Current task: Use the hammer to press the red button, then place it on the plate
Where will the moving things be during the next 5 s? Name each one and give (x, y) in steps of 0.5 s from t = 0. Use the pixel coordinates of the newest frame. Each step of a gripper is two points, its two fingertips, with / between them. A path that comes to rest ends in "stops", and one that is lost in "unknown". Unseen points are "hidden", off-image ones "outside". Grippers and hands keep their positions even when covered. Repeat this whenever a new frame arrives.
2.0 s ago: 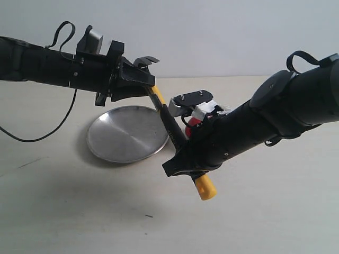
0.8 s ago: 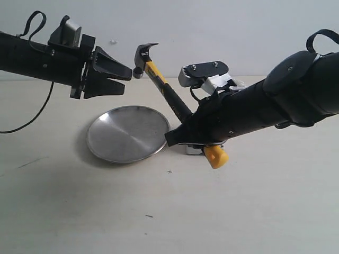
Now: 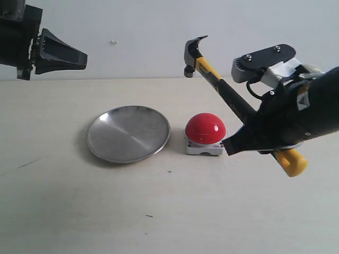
black and yellow claw hammer: (242, 106) (289, 122) (293, 133) (292, 135) (264, 138) (253, 113) (254, 83) (232, 139) (177, 113) (135, 88) (151, 65)
robot's left gripper: (90, 62)/(90, 62) outside outside outside outside stops
robot's right gripper: (236, 142)/(249, 137) (286, 162)/(300, 156) (287, 177)/(302, 173) (304, 184)/(319, 178) (253, 173)/(266, 169) (243, 157)/(256, 153) (246, 100)/(260, 96) (239, 169)/(251, 163) (172, 107)/(184, 109) (114, 125)/(126, 127) (156, 111)/(167, 113)

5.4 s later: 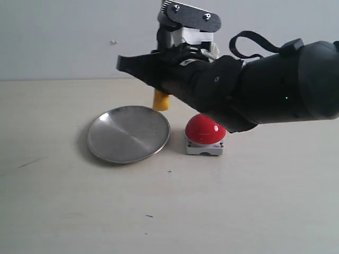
black and yellow claw hammer: (163, 47) (138, 77) (113, 107) (117, 112) (120, 117) (120, 122) (121, 127) (121, 129) (121, 127) (122, 124) (125, 132)
robot's right gripper: (148, 65)/(161, 67) (100, 115)/(111, 121) (95, 130)/(107, 134) (109, 128)/(118, 135) (98, 128)/(106, 136) (103, 136)/(111, 143) (101, 139)/(109, 146) (101, 140)/(109, 147) (93, 136)/(109, 149) (97, 129)/(116, 141) (106, 139)/(125, 150)

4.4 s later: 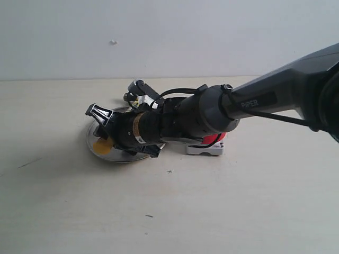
black and yellow claw hammer: (122, 122) (125, 132) stops
robot's right gripper: (96, 132)/(115, 144) (105, 138)/(124, 149) (103, 132)/(125, 144) (139, 131)/(139, 131) (237, 117)/(237, 117) (281, 90)/(281, 90) outside outside outside outside outside

